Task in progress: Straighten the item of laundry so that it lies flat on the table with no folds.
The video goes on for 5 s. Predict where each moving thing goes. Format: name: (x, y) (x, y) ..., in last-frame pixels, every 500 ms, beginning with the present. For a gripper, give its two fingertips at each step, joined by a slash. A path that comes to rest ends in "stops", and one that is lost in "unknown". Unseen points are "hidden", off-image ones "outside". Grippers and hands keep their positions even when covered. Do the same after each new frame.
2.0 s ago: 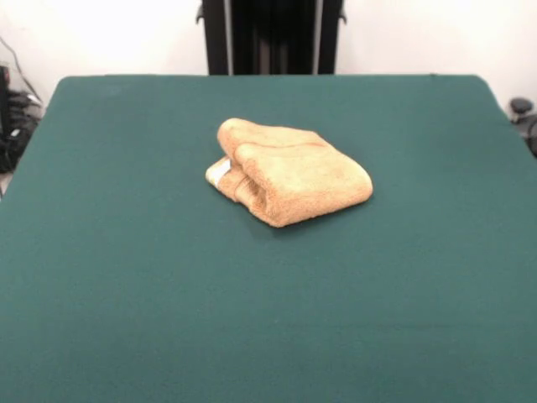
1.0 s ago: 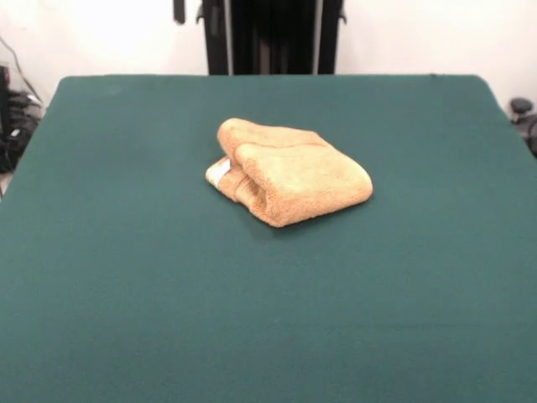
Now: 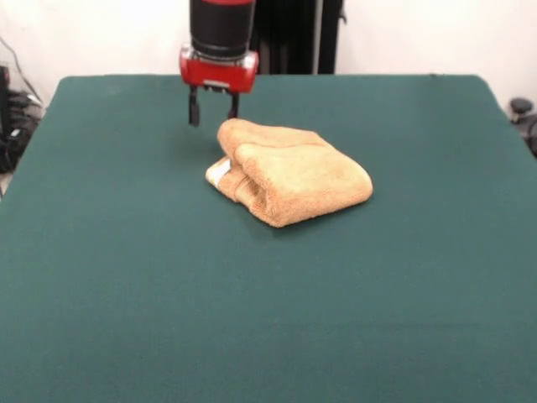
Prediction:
orange towel: (287, 173) (291, 175) (293, 174) (294, 168) (293, 167) (292, 168) (282, 166) (241, 178) (235, 186) (226, 201) (228, 205)
gripper: (226, 126)/(199, 121) (247, 145)/(220, 142) (261, 145)/(233, 140) (270, 129)/(241, 121) (268, 120)/(240, 112) (261, 123)/(233, 114) (227, 147)/(199, 137) (158, 179)/(128, 167) (155, 193)/(122, 180) (152, 189)/(117, 174) (160, 179)/(125, 163)

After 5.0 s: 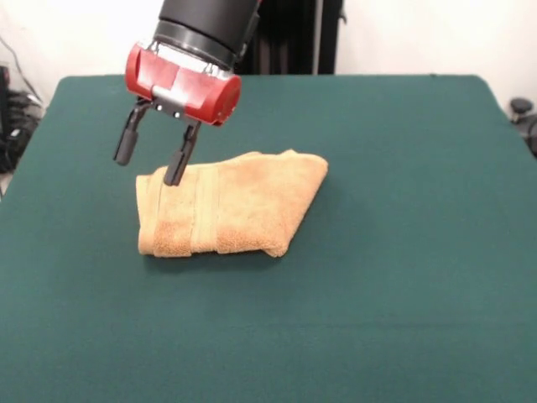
gripper: (160, 180)/(125, 164) (150, 159)/(114, 143) (153, 172)/(116, 161) (191, 183)/(154, 175) (206, 196)/(169, 191) (188, 215)/(154, 214) (200, 221)/(169, 222) (207, 215)/(174, 216) (184, 197)/(150, 198) (160, 195)/(126, 195) (169, 213)/(141, 216)

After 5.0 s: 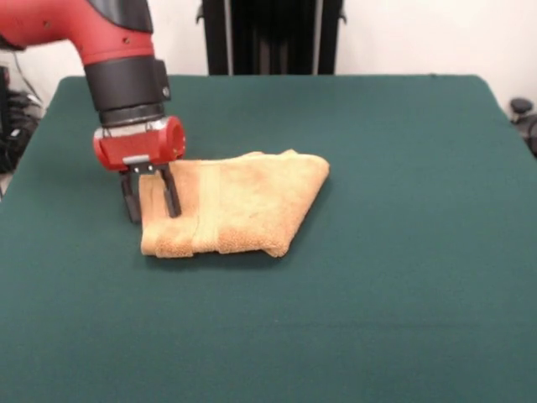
orange towel: (230, 204) (233, 207) (272, 201) (289, 201) (285, 201) (283, 194) (280, 155) (259, 130) (243, 117) (181, 93) (68, 84)
gripper: (169, 213)/(141, 216) (173, 217)/(148, 222) (235, 207)/(206, 216) (270, 201)/(265, 202) (258, 200)/(256, 201) (253, 179)/(251, 179) (307, 84)/(305, 84) (283, 24)/(281, 25) (251, 5)/(249, 5) outside outside

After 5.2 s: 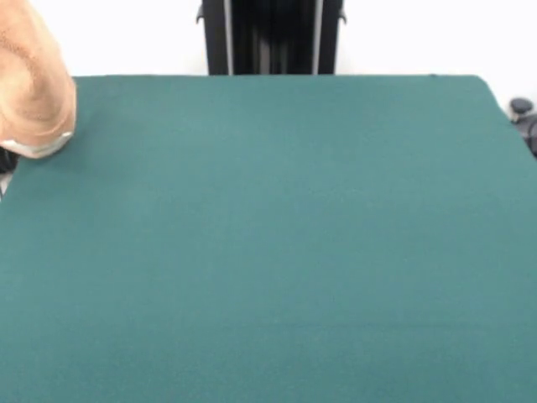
orange towel: (23, 81) (46, 95) (104, 133) (116, 139) (132, 165) (134, 174) stops
gripper: outside outside (137, 54)/(135, 53) (135, 65)/(133, 65) (128, 69)/(91, 61) (118, 66)/(80, 57) (112, 69)/(74, 60) (95, 133)/(60, 126) (109, 168)/(79, 163) (118, 171)/(88, 167) (121, 174)/(90, 172)

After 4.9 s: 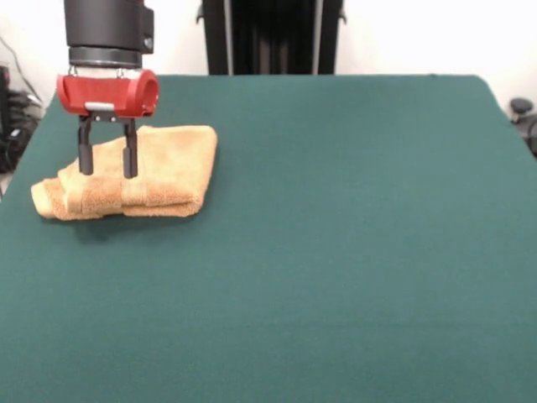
gripper: (123, 174)/(92, 171) (94, 174)/(66, 172) (94, 178)/(71, 180) (133, 186)/(116, 194) (182, 183)/(163, 196) (195, 181)/(173, 195) (180, 169)/(150, 182) (84, 137)/(47, 145) (12, 140)/outside (76, 167)/(55, 181) (132, 172)/(111, 190)

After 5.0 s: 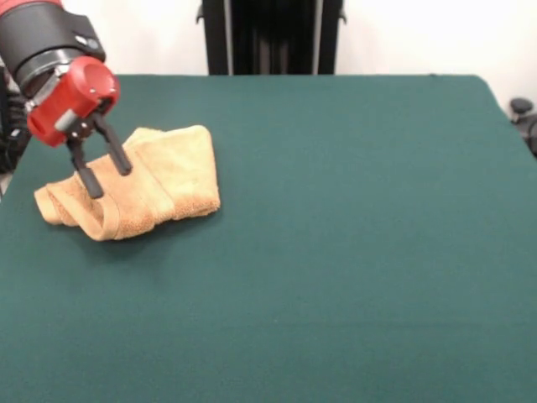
gripper: (116, 171)/(96, 188) (159, 176)/(136, 194) (184, 178)/(160, 198) (175, 169)/(153, 188) (156, 170)/(134, 189) (122, 180)/(97, 198) (88, 194)/(61, 211) (102, 214)/(75, 232) (133, 223)/(106, 243) (133, 224)/(106, 244) (91, 209)/(62, 227)

